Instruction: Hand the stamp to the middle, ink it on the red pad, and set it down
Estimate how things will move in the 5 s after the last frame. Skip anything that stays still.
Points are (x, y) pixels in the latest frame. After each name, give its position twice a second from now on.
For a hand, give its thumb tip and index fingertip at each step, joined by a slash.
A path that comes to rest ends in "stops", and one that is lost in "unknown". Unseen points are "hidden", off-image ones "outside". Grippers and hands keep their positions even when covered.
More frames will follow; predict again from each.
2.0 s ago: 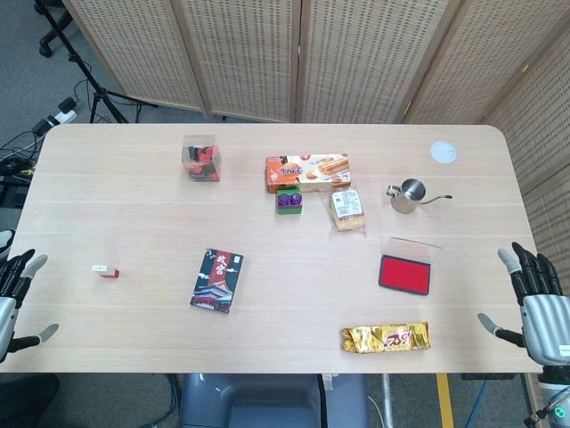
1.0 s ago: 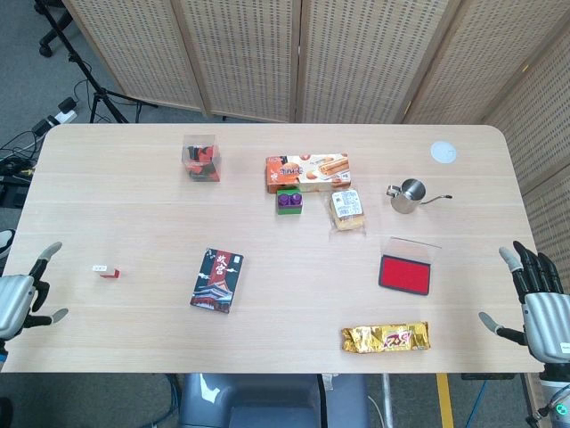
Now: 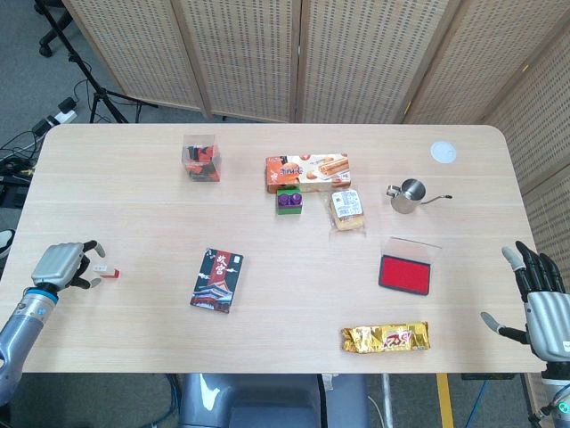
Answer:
small white and red stamp: (106, 271) (106, 271) (111, 266) (165, 235) (238, 230) (280, 242) (279, 251) stops
left robot hand: (100, 280)/(103, 255) (103, 273)/(106, 263) (107, 268)/(110, 259) (159, 237)/(163, 227) (234, 232)/(238, 222) (277, 244)/(282, 234) (277, 253)/(283, 243) (279, 256)/(285, 246) (278, 258)/(286, 241) (274, 258)/(287, 224) (232, 241)/(246, 187)
right robot hand: (482, 313)/(503, 248) (484, 312)/(505, 248) (484, 312)/(506, 247) (487, 309)/(511, 243) (492, 303)/(519, 238) (502, 299)/(533, 234) (506, 298)/(538, 234) (507, 297)/(540, 233) (508, 297)/(541, 233) (508, 297)/(541, 233) (500, 299)/(529, 235)

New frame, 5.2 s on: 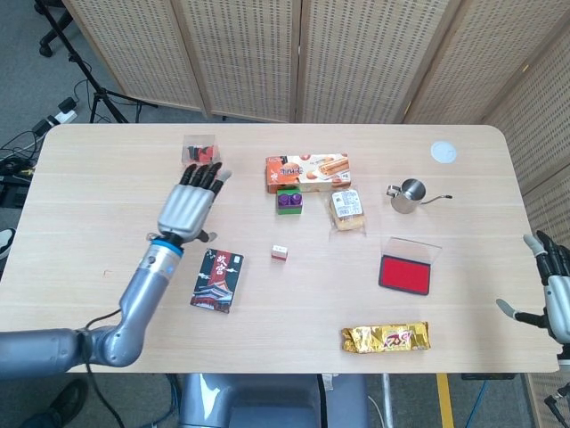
left robot hand: (216, 235)/(230, 172) (118, 246)/(107, 179) (84, 258)/(62, 188) (80, 260)/(59, 189) stops
right robot hand: (497, 300)/(525, 235) (464, 280)/(476, 214) (390, 255)/(381, 188) (332, 251)/(318, 199) (295, 261)/(289, 231) (285, 257)/(284, 236) (280, 259)/(279, 244) (276, 257)/(275, 244) (276, 256)/(275, 245) (277, 255)/(278, 246) (273, 250)/(273, 241)

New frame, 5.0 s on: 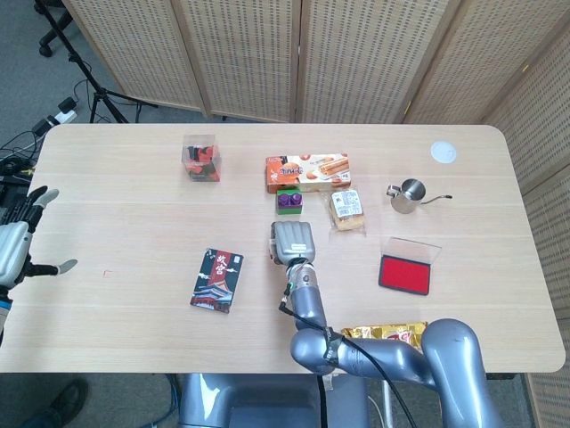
small white and red stamp: (277, 247) (322, 226) (372, 249) (405, 258) (413, 265) (409, 269) (408, 271) (407, 273) (406, 269) (387, 262) (354, 260)
left robot hand: (77, 260)/(58, 191) (84, 266)/(69, 196) (89, 270)/(77, 201) (92, 271)/(81, 202) (93, 273)/(84, 204) (95, 274)/(86, 206) stops
right robot hand: (273, 250)/(273, 241) (322, 227)/(319, 218) (373, 249)/(370, 240) (406, 260)/(403, 251) (414, 266)/(411, 258) (409, 271)/(407, 262) (409, 274)/(406, 265) (408, 276)/(404, 267) (408, 272)/(404, 263) (391, 264)/(386, 256) (356, 261)/(351, 253)

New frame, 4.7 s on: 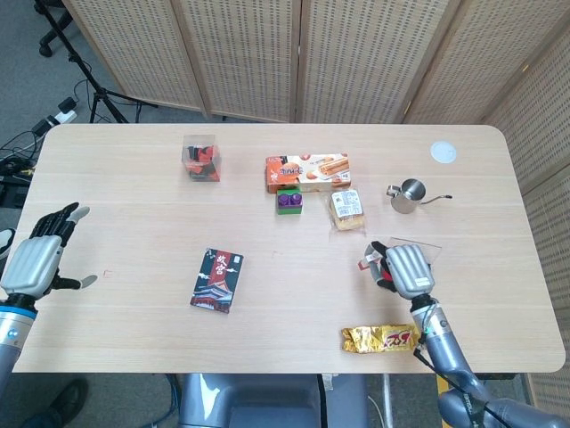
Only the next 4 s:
small white and red stamp: (369, 261) (345, 259) (346, 261) stops
left robot hand: (96, 276)/(88, 208) (94, 276)/(86, 208) (95, 276)/(87, 208) (95, 276)/(87, 209) (95, 277)/(87, 209) (95, 277)/(87, 209) (95, 279)/(89, 210) (94, 283)/(87, 213) (75, 296)/(64, 223)
right robot hand: (372, 263)/(367, 255) (346, 260)/(340, 252) (347, 264)/(342, 255) (347, 266)/(343, 257) (347, 267)/(342, 256) (349, 269)/(342, 254) (353, 271)/(344, 249) (362, 274)/(355, 244) (413, 281)/(415, 226)

